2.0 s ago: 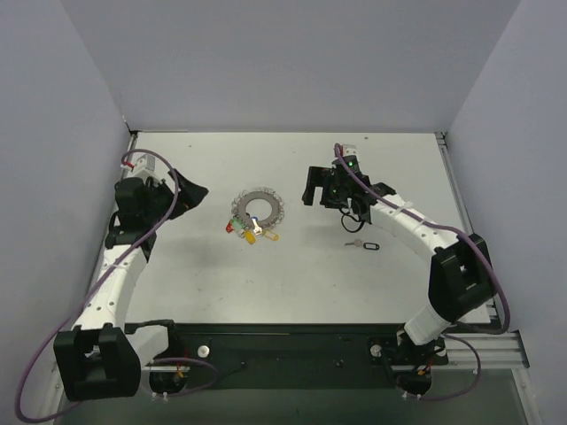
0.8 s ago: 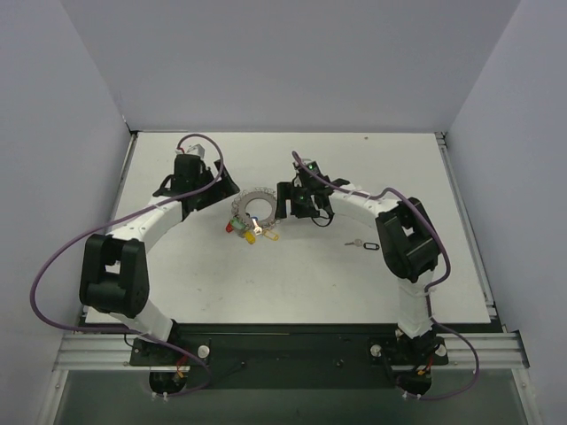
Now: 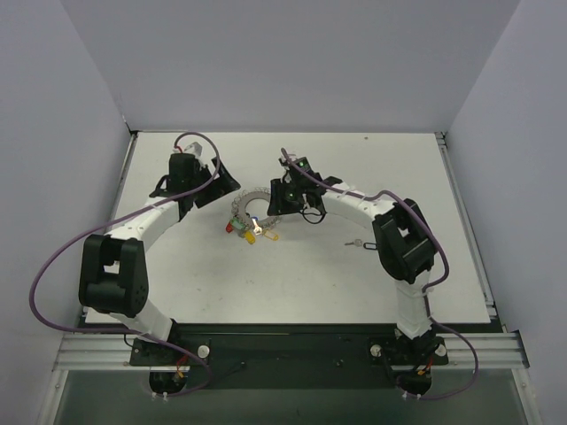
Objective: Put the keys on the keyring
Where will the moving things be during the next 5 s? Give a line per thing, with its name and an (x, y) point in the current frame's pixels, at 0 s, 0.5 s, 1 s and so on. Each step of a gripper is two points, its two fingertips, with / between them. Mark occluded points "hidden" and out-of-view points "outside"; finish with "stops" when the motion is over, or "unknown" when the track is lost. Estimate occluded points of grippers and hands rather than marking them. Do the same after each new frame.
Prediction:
robot's right gripper: (270, 212)/(275, 212) (271, 218)/(275, 217) (271, 221)/(275, 220) (270, 221)/(270, 221) (271, 224)/(271, 224) (272, 226)/(277, 225) (274, 226)/(281, 224) (277, 228)/(284, 227) (273, 234)/(279, 233) (272, 236)/(277, 235) (275, 236)/(275, 236)

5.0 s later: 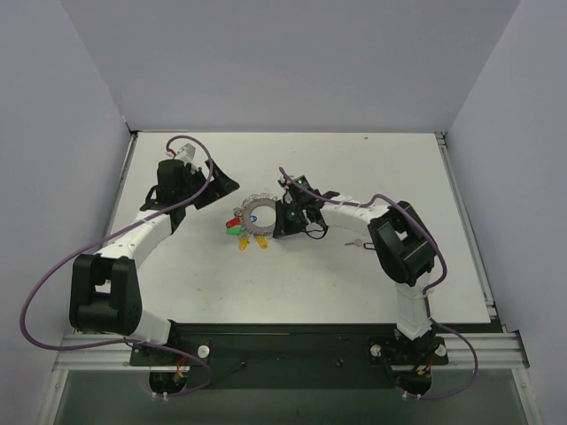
robot's left gripper: (218, 195)/(237, 185) (217, 195)/(237, 185) (217, 194)/(237, 184) (217, 194)/(237, 184) (217, 194)/(237, 184) (217, 199)/(238, 190) (231, 214)/(254, 208) (235, 210)/(260, 206) (240, 216)/(265, 213) (242, 218)/(266, 216) (242, 220)/(267, 218)
robot's right gripper: (275, 235)/(275, 235) (272, 223)/(275, 223) (274, 229)/(282, 226) (278, 229)/(284, 227) (283, 242)/(289, 240) (284, 241)/(291, 238) (293, 221)/(304, 219) (287, 206)/(298, 205) (286, 216)/(295, 215) (275, 240)/(283, 237) (276, 241)/(283, 239)

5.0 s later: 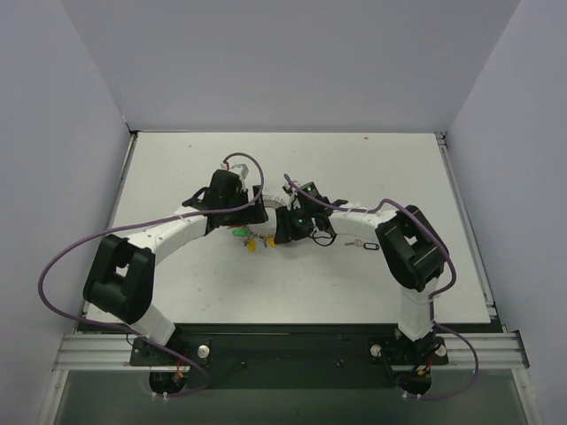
large metal keyring with tagged keys: (264, 220) (264, 219) (265, 225) (262, 242) (267, 258) (269, 253) (278, 257) (281, 260) stops
robot's left gripper: (242, 220)/(267, 218) (241, 222)/(266, 220) (240, 229)/(264, 228) (237, 230)/(260, 231) (235, 227)/(257, 229) (235, 228)/(258, 231) (264, 246)/(277, 256) (287, 264)/(296, 275) (287, 273)/(296, 281) (288, 272)/(297, 279) (292, 275)/(295, 277)
robot's right gripper: (276, 241)/(283, 239) (277, 236)/(277, 236) (276, 235)/(276, 235) (271, 248)/(271, 248) (271, 243)/(271, 243) (286, 260)/(286, 260) (295, 269)/(295, 269) (297, 269)/(304, 267) (302, 267)/(309, 265) stops

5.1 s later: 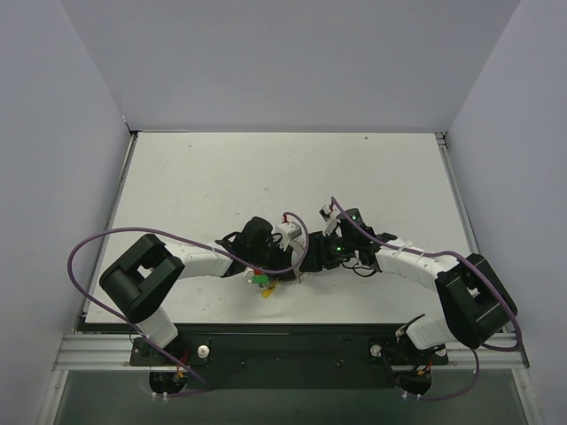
large metal keyring with tagged keys: (282, 261) (284, 265) (284, 265) (283, 265) (283, 265) (283, 263) (282, 261) (282, 260) (283, 268) (287, 282) (292, 282)
robot's left gripper: (293, 275)/(295, 277) (293, 282)/(295, 284) (289, 278)/(295, 286) (279, 257)/(292, 268) (262, 258)/(277, 265) (261, 259)/(276, 266) (259, 262)/(275, 269) (265, 262)/(280, 268) (276, 261)/(286, 268) (281, 264)/(287, 274) (282, 261)/(284, 276)
robot's right gripper: (302, 269)/(309, 266) (302, 268)/(309, 266) (302, 269)/(309, 266) (299, 280)/(306, 275) (296, 281)/(304, 276) (293, 291)/(299, 285) (295, 280)/(295, 280) (294, 269)/(294, 269) (294, 270)/(294, 270) (296, 278)/(296, 278) (295, 277)/(295, 277)

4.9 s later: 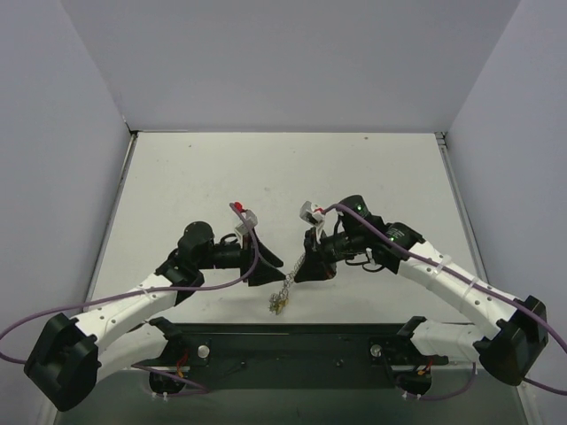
large metal keyring with tagged keys: (291, 279) (295, 291) (297, 292) (296, 293) (292, 290) (292, 286) (287, 279) (287, 274) (284, 264) (277, 262) (273, 261)
robot's left gripper: (282, 264)/(285, 276) (283, 267)/(282, 283) (292, 281)/(289, 293) (293, 290)/(293, 290) (289, 287)/(289, 287) (285, 281)/(285, 281) (282, 267)/(282, 267) (285, 262)/(285, 262) (282, 253)/(282, 253) (271, 247)/(271, 247) (270, 247)/(270, 247)
robot's right gripper: (295, 277)/(295, 277) (298, 283)/(298, 283) (301, 284)/(301, 284) (302, 282)/(302, 282) (302, 280)/(302, 280) (301, 277)/(301, 277) (301, 274)/(305, 256) (299, 267)/(303, 247) (299, 247)/(309, 231) (314, 227)/(331, 220) (338, 225)/(360, 226)

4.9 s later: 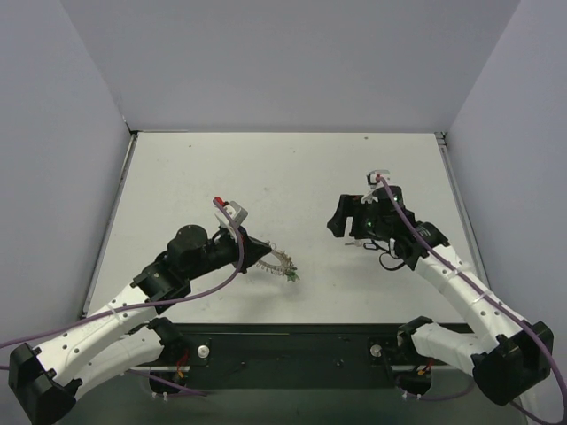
robot's right gripper: (329, 224)/(350, 223) (354, 234)/(372, 238) (354, 240)/(370, 243) (358, 242)/(367, 244) (358, 241)/(361, 242) (353, 236)/(355, 236) (340, 239)/(350, 241) (354, 245)/(362, 247) (359, 254)/(365, 258) (355, 252)/(359, 255) (356, 252)/(356, 252)

